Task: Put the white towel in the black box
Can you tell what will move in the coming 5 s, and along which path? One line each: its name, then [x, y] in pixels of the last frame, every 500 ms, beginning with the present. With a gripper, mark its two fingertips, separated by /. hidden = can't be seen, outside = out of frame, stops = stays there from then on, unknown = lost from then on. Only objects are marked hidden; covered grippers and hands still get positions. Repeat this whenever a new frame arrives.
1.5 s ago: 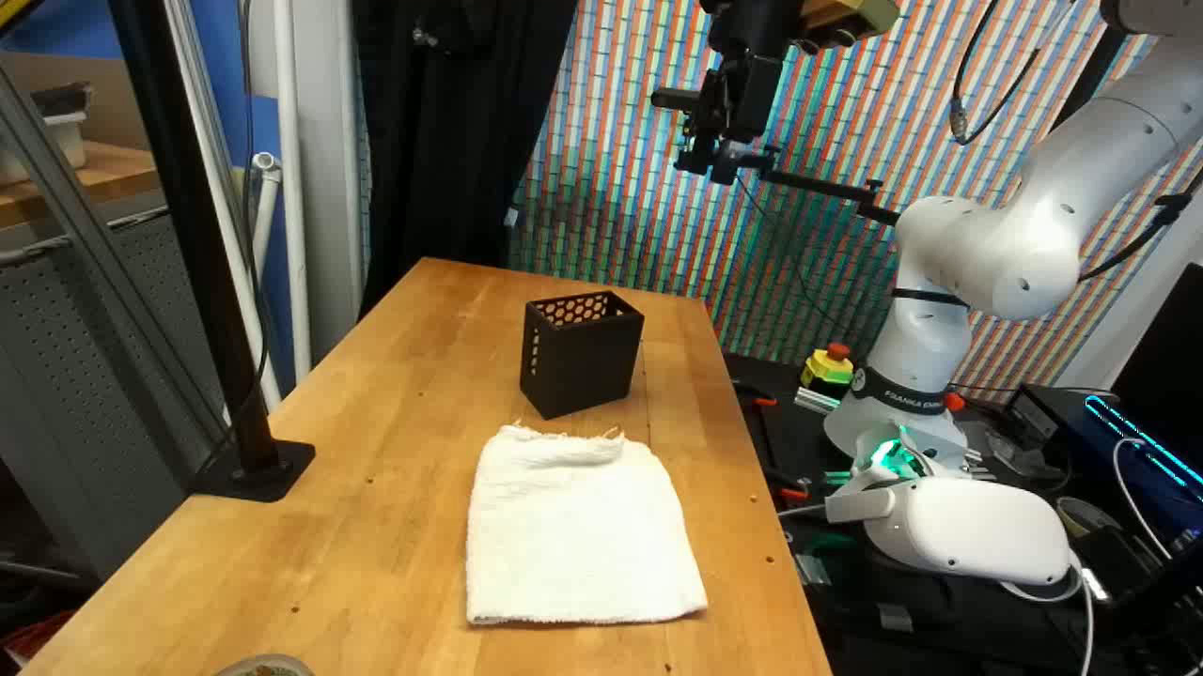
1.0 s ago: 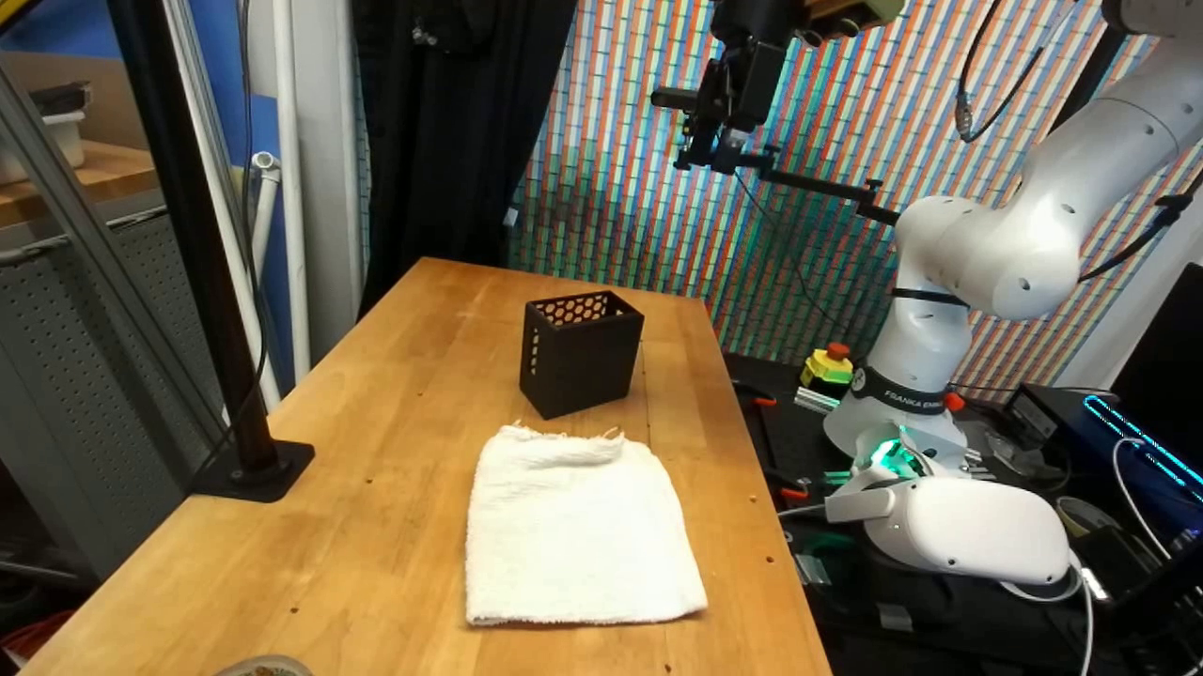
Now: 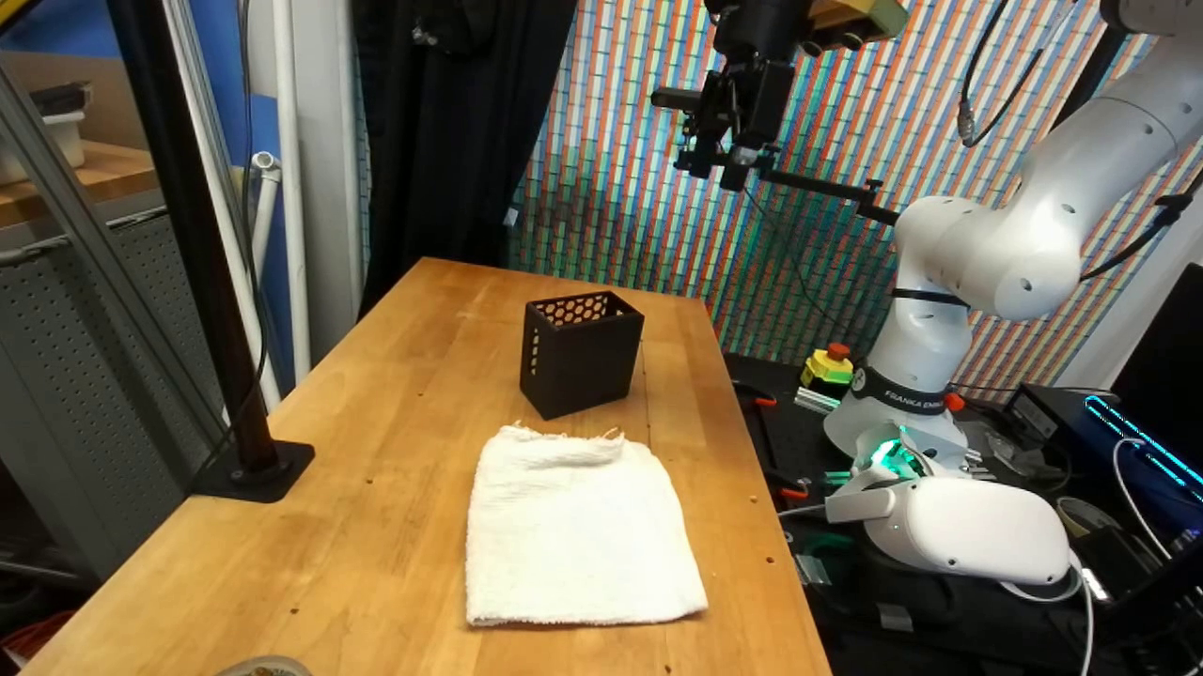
white towel: [579, 530] [579, 530] [579, 530] [579, 530] [579, 530] [582, 519] [585, 509] [589, 496] [582, 401] [560, 241] [559, 195]
gripper: [697, 177]/[727, 190] [713, 236]/[776, 267] [678, 324]/[759, 373] [619, 410]/[696, 465] [585, 460]/[658, 518] [541, 485]/[605, 546] [550, 494]/[602, 550] [574, 486]/[595, 509] [586, 375]/[594, 383] [573, 188]/[579, 194] [580, 172]/[586, 179]

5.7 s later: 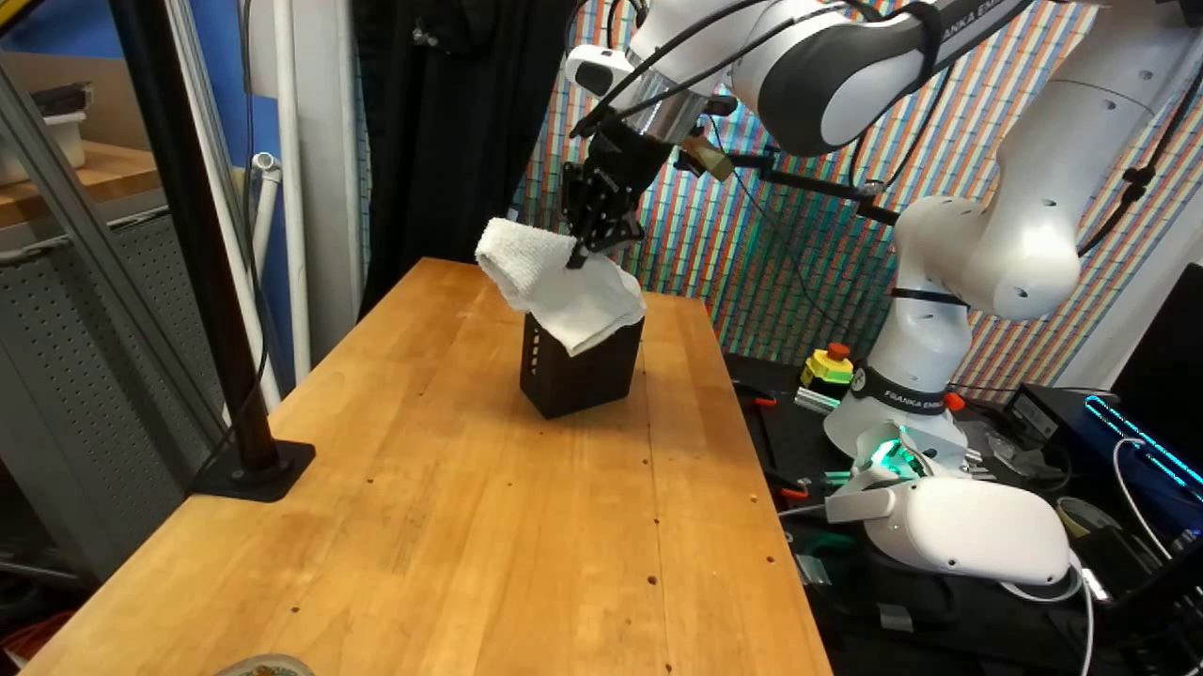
white towel: [562, 285] [581, 293] [601, 302] [623, 314] [640, 326] [632, 330] [624, 335] [645, 371] [665, 431] [637, 450] [623, 428]
black box: [581, 353] [589, 351] [597, 350] [608, 353] [620, 361] [618, 366] [616, 371] [634, 411] [646, 481] [609, 505] [595, 488]
gripper: [566, 257]/[571, 264] [567, 274]/[573, 280] [597, 273]/[605, 278] [627, 300]/[636, 301] [646, 317]/[655, 317] [646, 330]/[655, 330] [619, 339]/[628, 340] [630, 368]/[639, 369] [660, 449]/[695, 456] [605, 450]/[654, 478] [588, 391]/[652, 433]

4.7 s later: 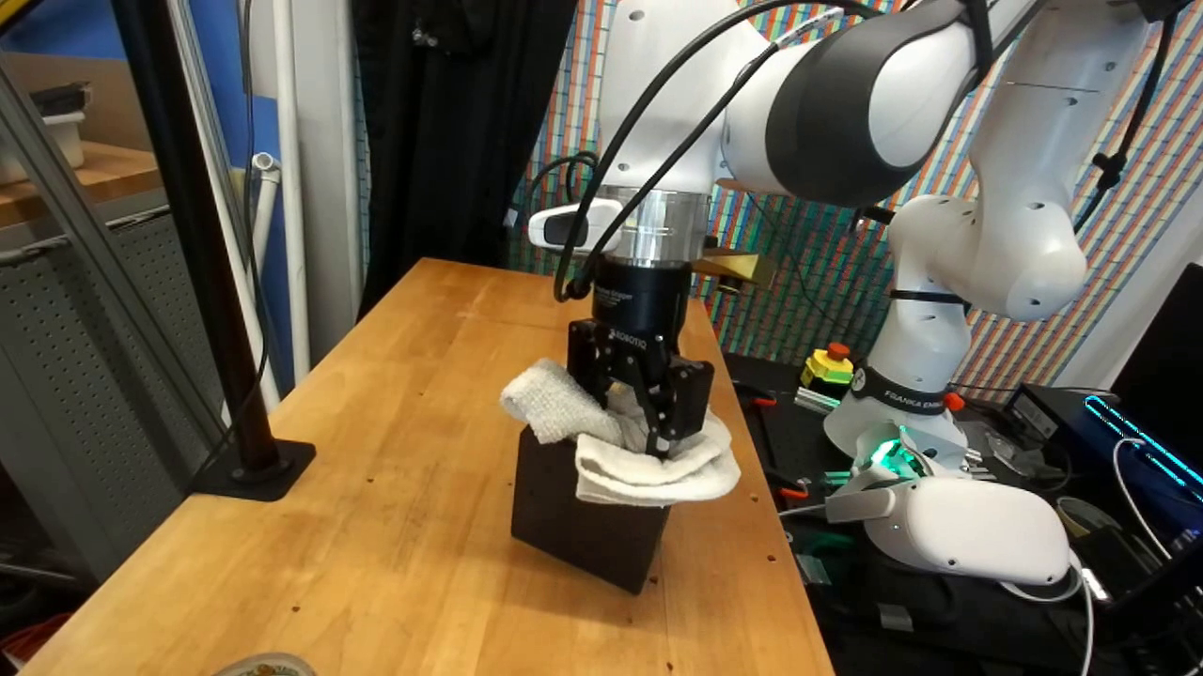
white towel: [628, 438] [621, 423] [618, 419] [618, 419] [618, 419] [615, 419] [605, 419] [599, 414] [603, 403] stops
black box: [596, 496] [594, 484] [594, 481] [594, 481] [594, 481] [591, 480] [584, 469] [580, 455] [584, 444] stops
gripper: [596, 434]/[651, 469] [588, 365]/[654, 407] [611, 290]/[676, 327] [656, 310]/[675, 322] [657, 351]/[661, 353] [627, 403]/[631, 405] [581, 425]/[586, 427] [585, 432]/[589, 435] [587, 420]/[591, 422] [590, 386]/[594, 388] [599, 338]/[603, 341]

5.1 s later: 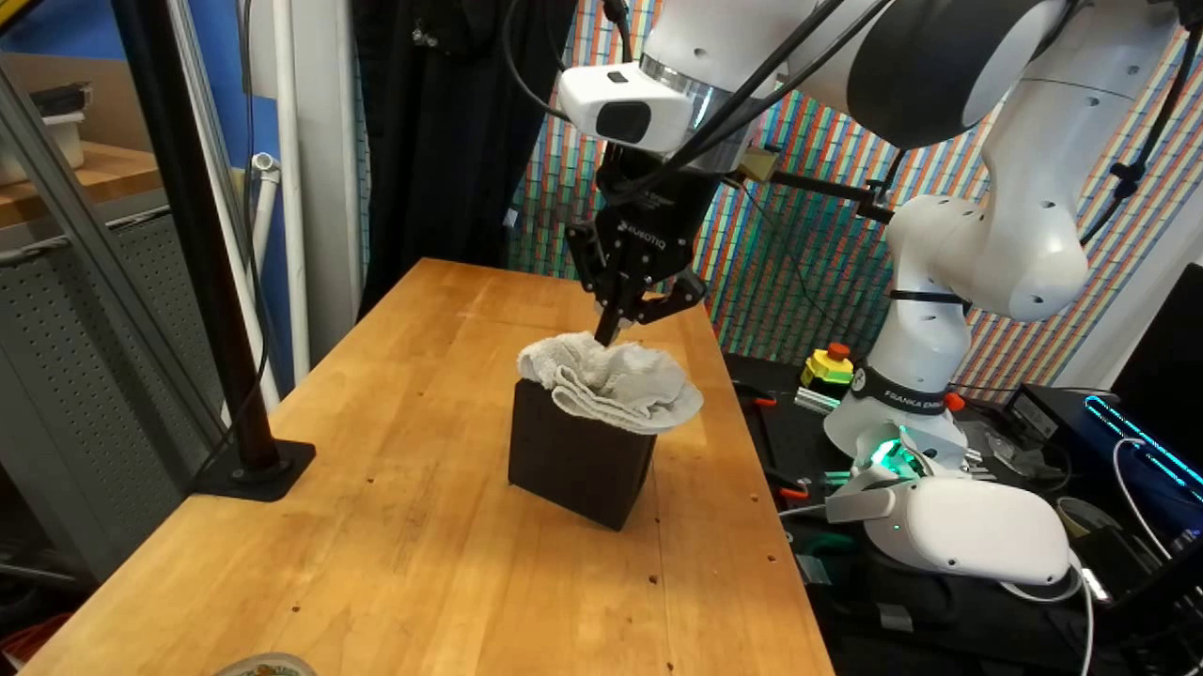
gripper: [600, 336]/[605, 339] [613, 374]/[616, 376] [605, 418]/[608, 420] [596, 426]/[599, 428] [592, 419]/[595, 421] [597, 346]/[600, 347] [681, 320]/[686, 321] [702, 364]/[741, 380] [668, 361]/[750, 404] [651, 365]/[734, 413] [630, 374]/[710, 423]

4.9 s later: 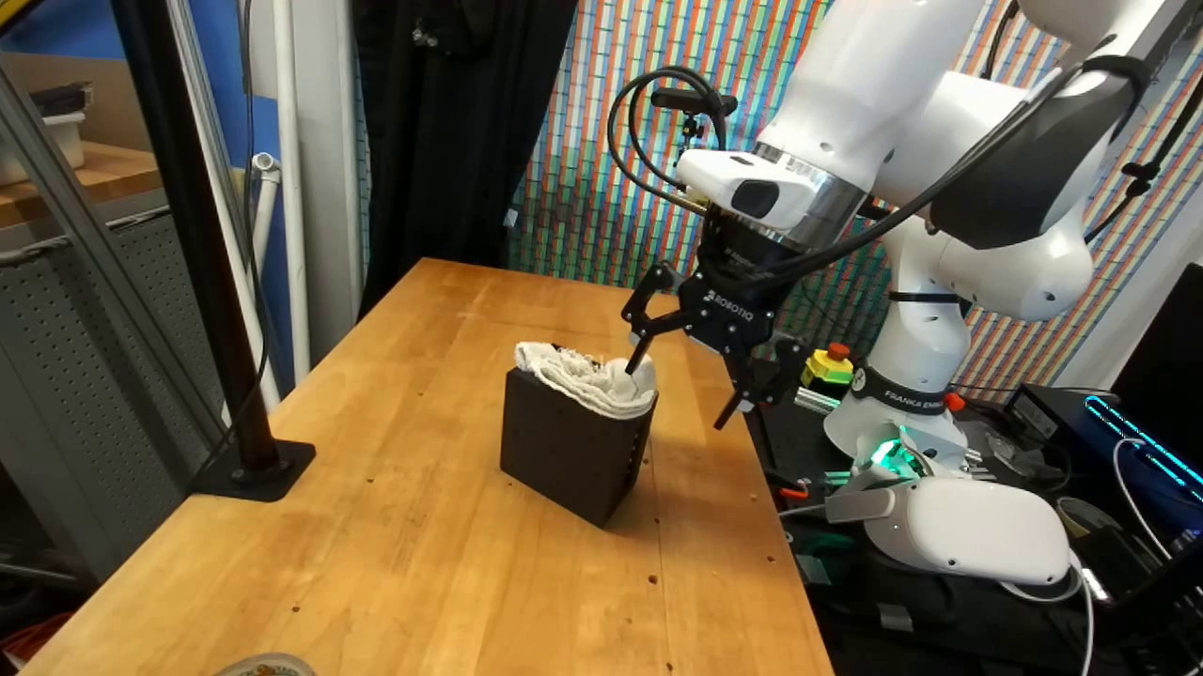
white towel: [583, 400] [583, 400] [583, 400] [577, 397] [563, 390] [552, 386] [545, 384] [543, 383] [544, 383] [557, 378] [577, 370]
black box: [577, 436] [577, 436] [578, 437] [575, 434] [563, 425] [551, 422] [543, 420] [541, 419] [543, 418] [554, 409] [571, 396]
gripper: [633, 373]/[714, 422] [627, 398]/[676, 428] [632, 401]/[639, 405] [625, 392]/[632, 397] [610, 388]/[617, 393] [593, 388]/[600, 393] [586, 387]/[593, 391] [582, 386]/[589, 390] [582, 386]/[589, 388] [592, 378]/[599, 380] [626, 371]/[633, 372]

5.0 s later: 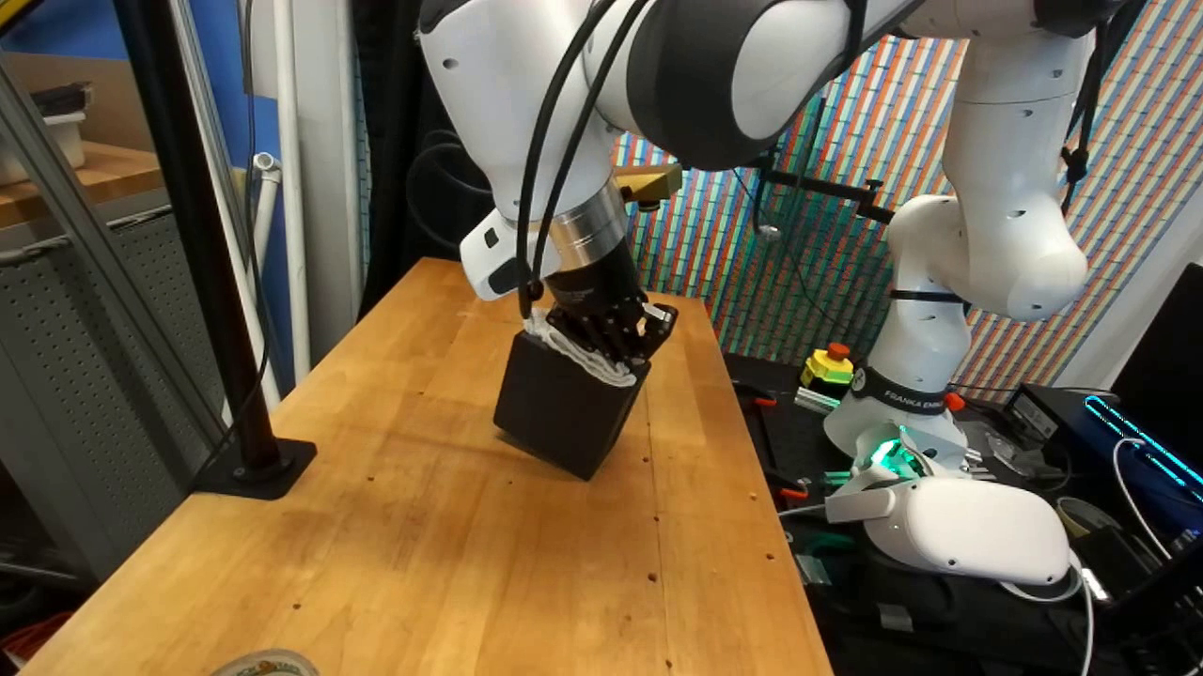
white towel: [577, 370] [588, 370] [585, 367] [543, 365] [534, 364] stops
black box: [571, 396] [578, 390] [573, 389] [536, 395] stops
gripper: [626, 371]/[633, 372] [652, 369]/[658, 369] [639, 364]/[645, 362] [588, 371]/[619, 367] [545, 328]/[613, 331] [551, 312]/[593, 323] [591, 334]/[593, 335] [588, 355]/[592, 357] [576, 347]/[578, 350] [564, 348]/[568, 350] [552, 363]/[554, 365]

